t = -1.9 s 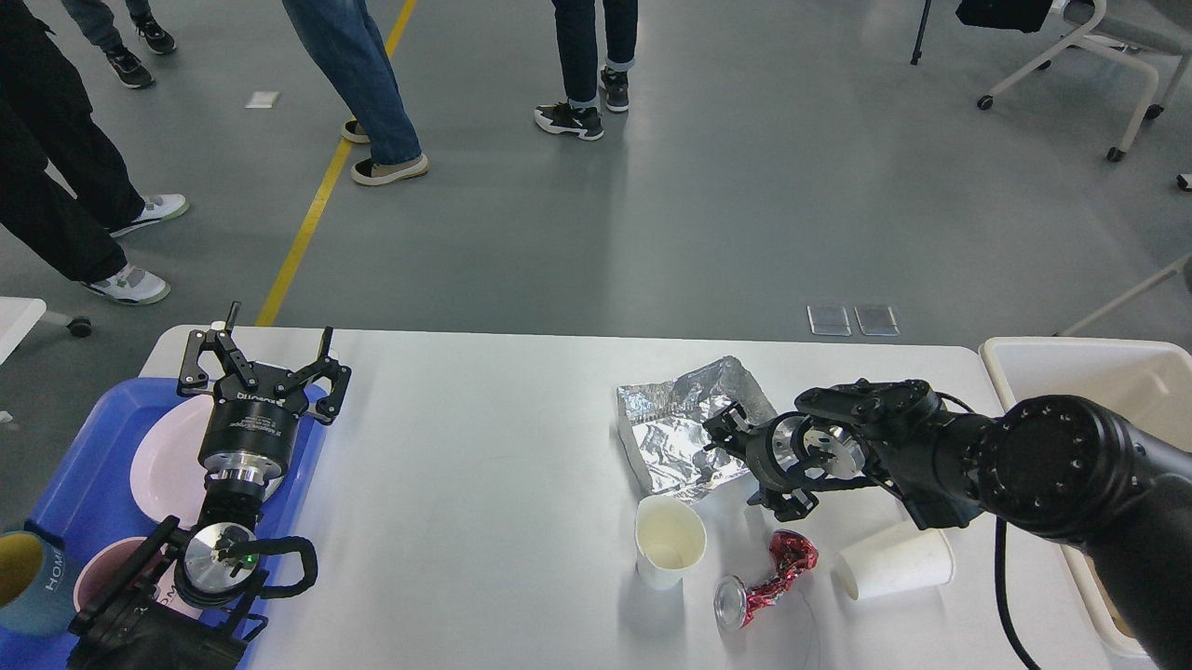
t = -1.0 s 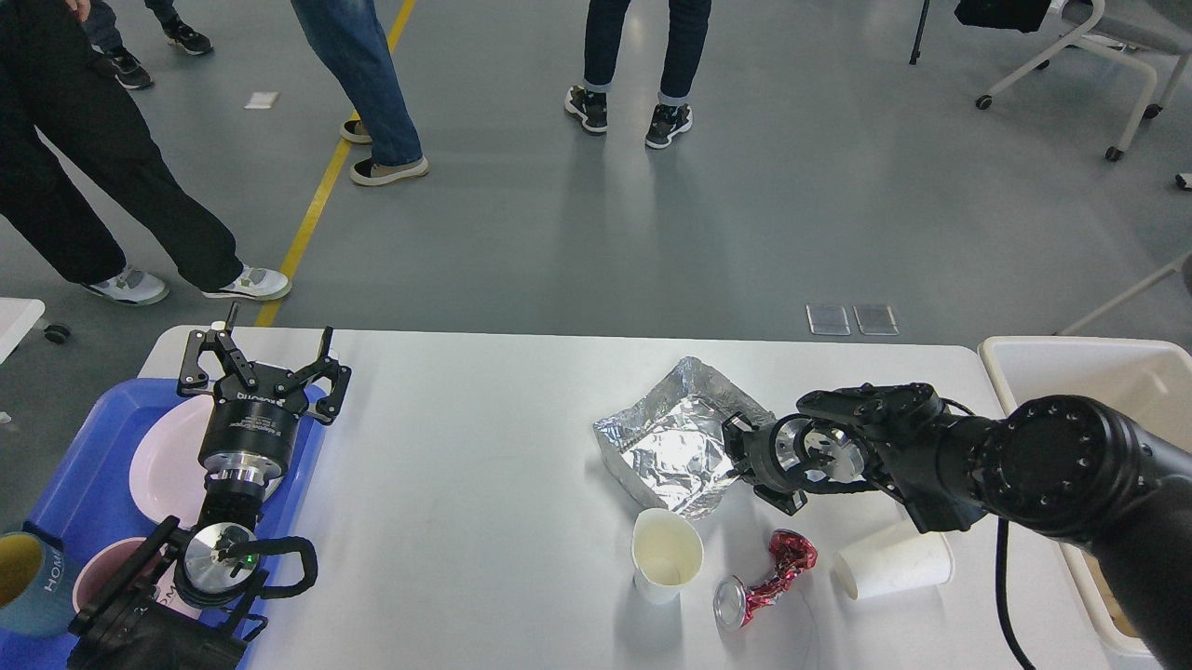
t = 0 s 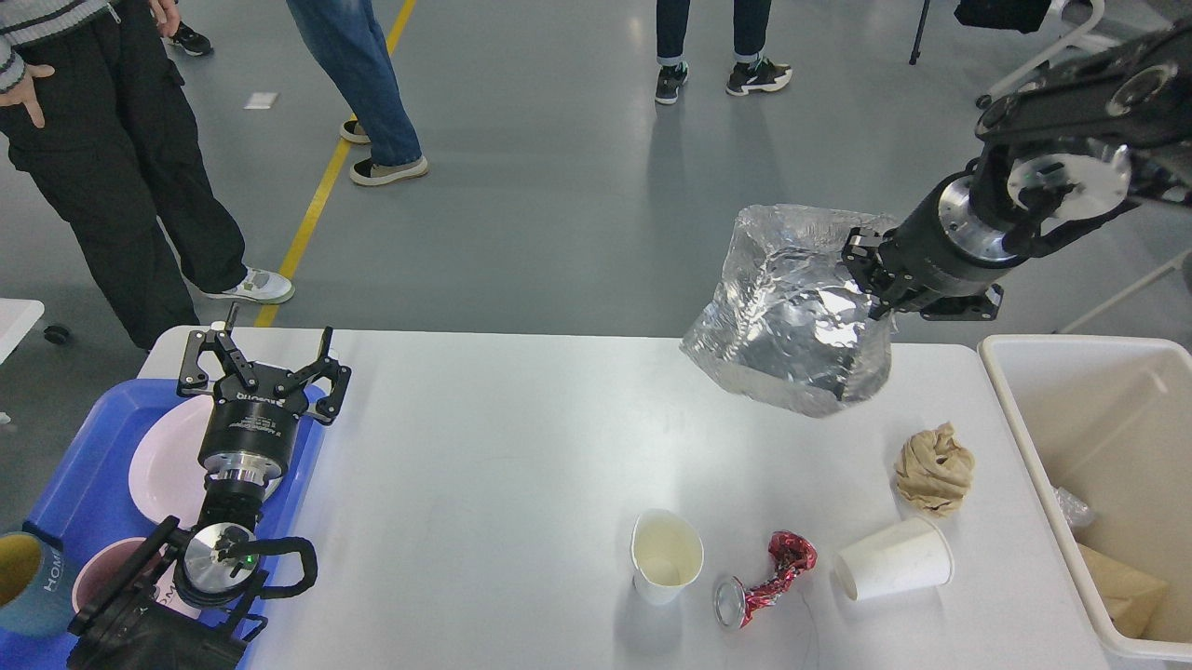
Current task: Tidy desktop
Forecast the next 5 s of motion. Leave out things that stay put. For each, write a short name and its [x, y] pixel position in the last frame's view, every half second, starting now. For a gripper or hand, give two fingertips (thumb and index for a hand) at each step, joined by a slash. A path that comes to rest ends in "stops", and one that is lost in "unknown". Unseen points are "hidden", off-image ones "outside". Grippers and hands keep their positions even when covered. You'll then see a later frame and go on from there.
crumpled aluminum foil tray: [795, 309] [879, 313] [1004, 321] [1114, 346] [1129, 421] [1121, 454] [1115, 474] [1090, 501] [1080, 506] stops
hand on the left: [52, 71]/[41, 127] [80, 96]/[65, 131] [94, 103]/[87, 134] [104, 99]/[106, 130] [108, 101]/[108, 132] [106, 104]/[106, 136] [98, 104]/[99, 137] stops
robot's right gripper: [894, 312]/[894, 312] [965, 309]/[965, 309] [1112, 324]/[1112, 324] outside outside outside [1164, 475]/outside [1159, 475]/outside [1126, 391]/outside [987, 292]/[1088, 308] [890, 307]/[1008, 312]

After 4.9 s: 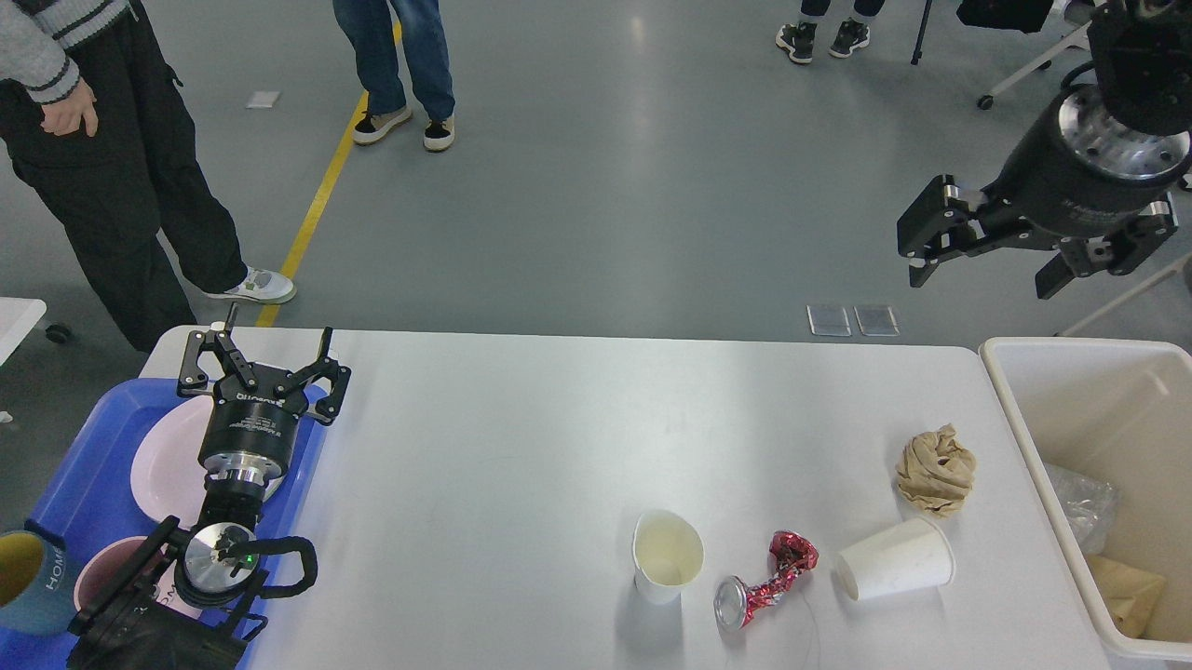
white paper cup: [667, 555] [667, 555] [667, 555] [667, 555] [667, 555] [667, 555] [664, 552] [656, 515] [772, 365] [871, 274] [1050, 256]
hand on the left: [93, 100]/[93, 134] [103, 101]/[107, 133] [103, 107]/[108, 137] [99, 110]/[98, 135] [125, 125]/[123, 147] [156, 136]/[156, 157] [195, 88]/[192, 108] [251, 10]/[249, 25] [228, 33]/[228, 49] [193, 29]/[194, 47] [196, 39]/[198, 58]
hand on the right: outside outside [173, 19]/[179, 35] [218, 37]/[224, 53] [259, 44]/[267, 59] [314, 51]/[322, 67] [383, 77]/[391, 93] [353, 82]/[358, 99] [399, 55]/[406, 70] [363, 29]/[371, 42] [354, 24]/[363, 41]
robot's right gripper: [912, 284]/[1030, 292] [872, 332]/[990, 333] [825, 410]/[933, 409] [706, 514]/[794, 519] [674, 531]/[754, 541] [666, 563]/[707, 569] [686, 574]/[686, 574] [679, 538]/[679, 538] [801, 385]/[801, 385] [915, 287]/[915, 287] [1104, 278]/[1104, 278]

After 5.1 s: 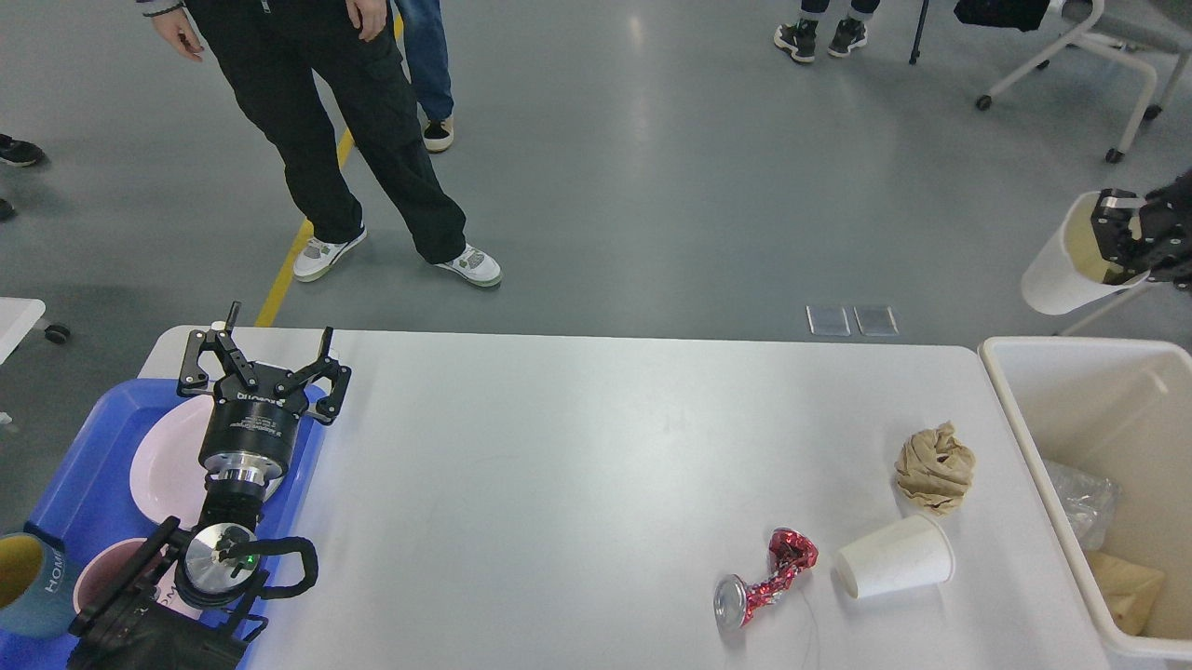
white paper cup: [1075, 255] [1105, 379] [1139, 507] hidden hidden hidden hidden hidden hidden hidden hidden
hand on the left: [197, 41]/[199, 60] [294, 59]/[293, 79] [388, 81]/[384, 102] [422, 127]/[418, 148] [448, 168]/[444, 188] [447, 150]/[442, 169] [467, 129]/[464, 146] [488, 107]/[486, 123] [490, 109]/[486, 128] [490, 115]/[486, 133] [490, 120]/[486, 139]
hand on the right: [354, 24]/[363, 41] [435, 22]/[440, 38] [498, 26]/[500, 41] [548, 52]/[550, 67] [604, 79]/[607, 95] [654, 106]/[654, 123] outside outside outside outside outside
robot's right gripper: [1125, 287]/[1125, 287] [1155, 434]/[1155, 434] [1173, 525]/[1173, 525] [1144, 558]/[1175, 576] [1132, 521]/outside [1105, 386]/outside [945, 288]/[1048, 300] [877, 381]/[993, 388] [868, 399]/[980, 408] [871, 391]/[961, 428] [922, 416]/[992, 484]

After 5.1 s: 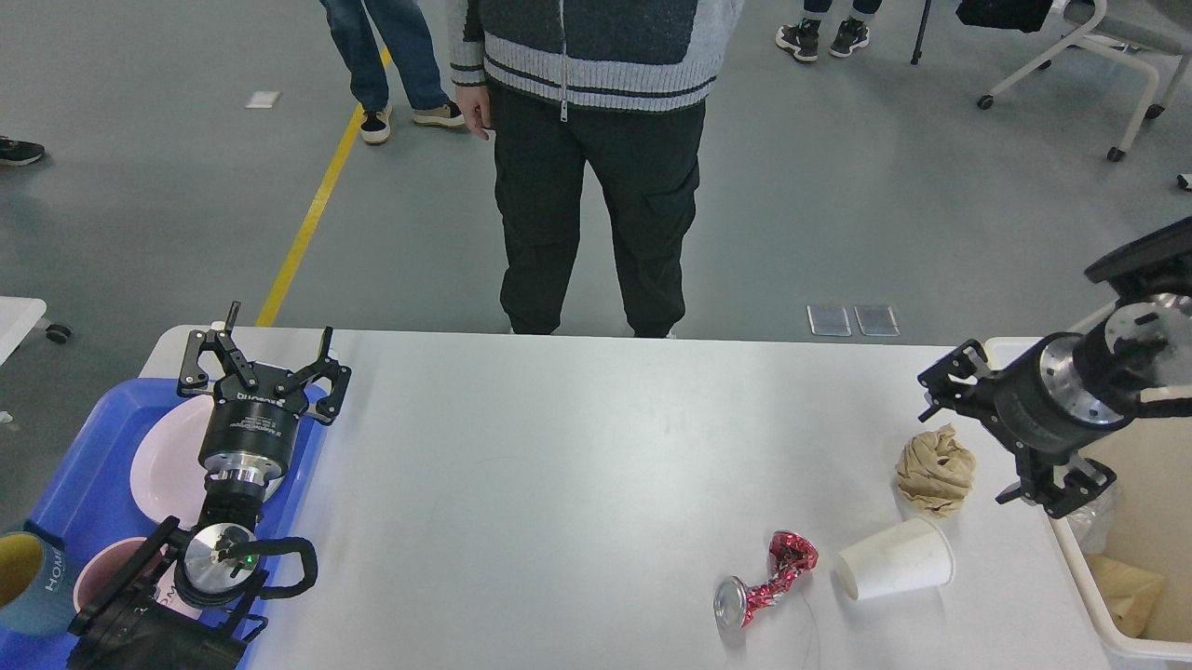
white paper cup: [896, 560] [896, 560] [896, 560] [892, 557] [883, 567] [918, 545] [962, 465] [982, 423] [1070, 378] [1163, 412] [1185, 488]
robot's right gripper: [931, 433]/[998, 503] [848, 514]/[898, 582] [866, 512]/[913, 579] [877, 528]/[907, 573] [890, 555]/[890, 555] [937, 535]/[937, 535] [977, 432]/[977, 432] [986, 388]/[986, 388] [1086, 342]/[1086, 342] outside outside

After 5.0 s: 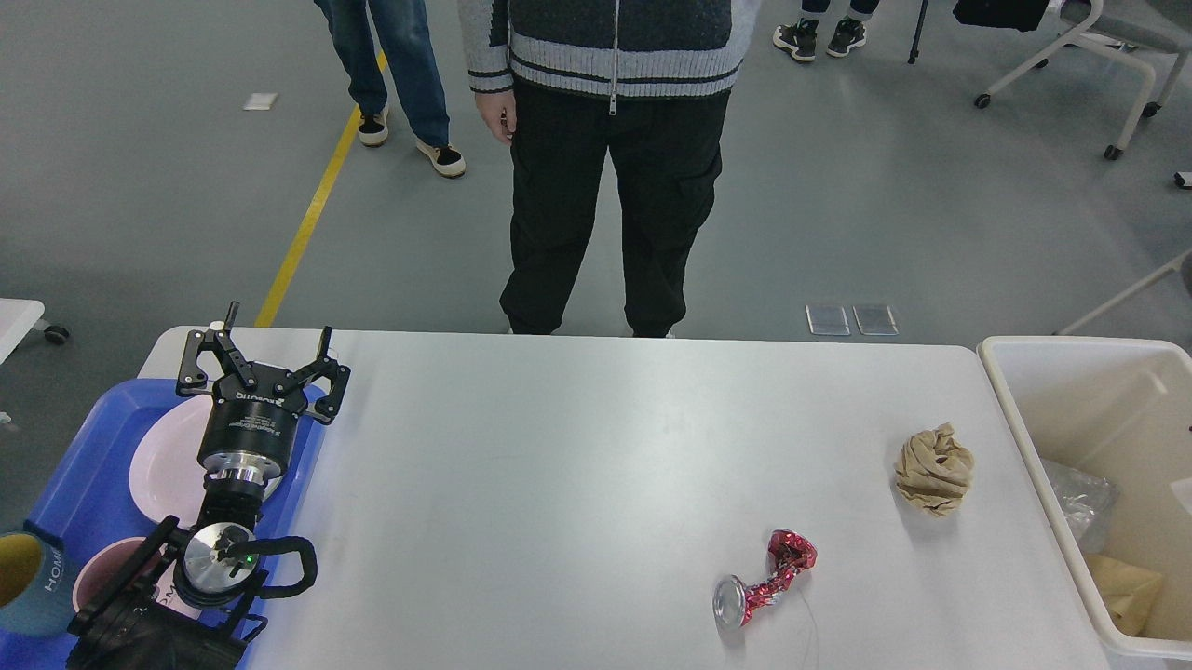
robot's right gripper: outside [1181, 533]/[1181, 533] [1148, 506]/outside [1153, 491]/outside [1127, 427]/outside [1059, 342]/[1170, 370] [943, 338]/[1067, 356] [923, 374]/[1046, 389] [940, 393]/[1037, 418] [916, 441]/[997, 466] [905, 447]/[981, 474]

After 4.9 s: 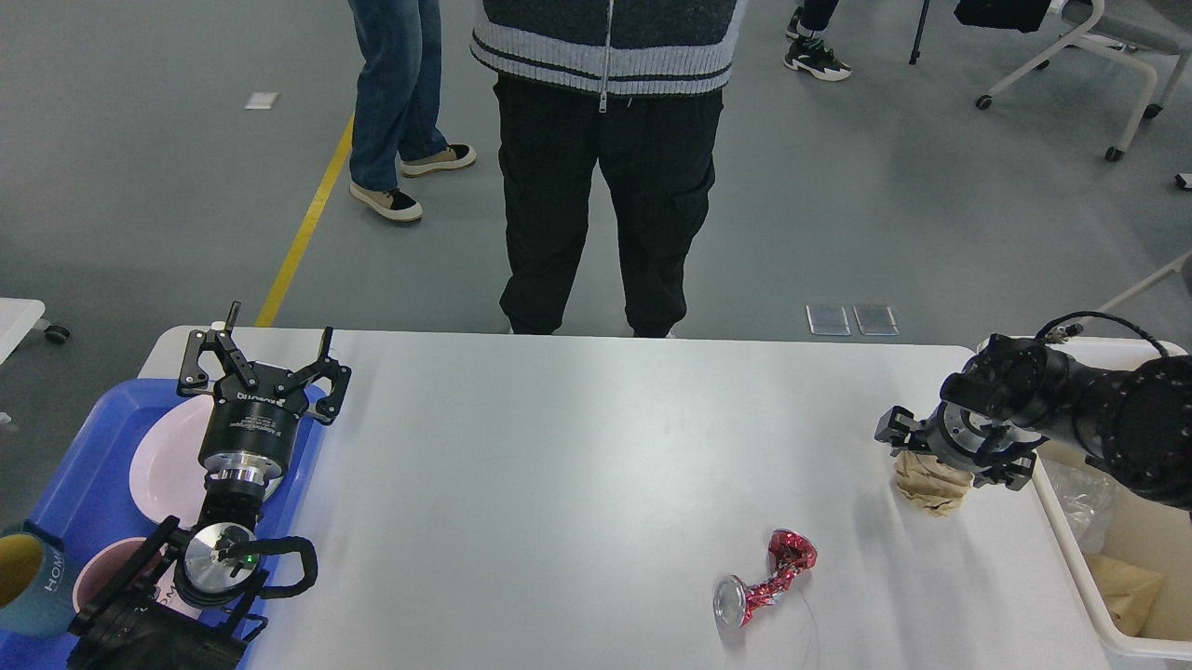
crumpled brown paper ball: [935, 471] [937, 481] [940, 486] [950, 487] [960, 489] [961, 457] [977, 430] [1085, 427] [1156, 466] [1146, 563] [1140, 558]
hand on the left: outside outside [533, 102]/[535, 123] [491, 112]/[491, 132] [449, 121]/[447, 142] [412, 130]/[409, 148] [416, 142]/[412, 160] [417, 135]/[417, 151] [417, 131]/[420, 148] [419, 152]/[416, 170] [408, 144]/[404, 161]
hand on the right: outside outside outside outside [672, 123]/[680, 138] [644, 109]/[648, 123] [613, 112]/[616, 129] [608, 113]/[613, 129] [607, 105]/[611, 122] [610, 91]/[616, 108] [603, 106]/[609, 124]
robot's right gripper: [902, 449]/[978, 476] [909, 459]/[983, 488] [911, 471]/[976, 496] [939, 489]/[939, 489] [953, 490]/[953, 490] [950, 417]/[950, 417] [942, 411]/[942, 411] [1086, 404]/[1086, 404] [1176, 470]/[1176, 470] [1164, 547]/[1164, 547] [1127, 524]/outside

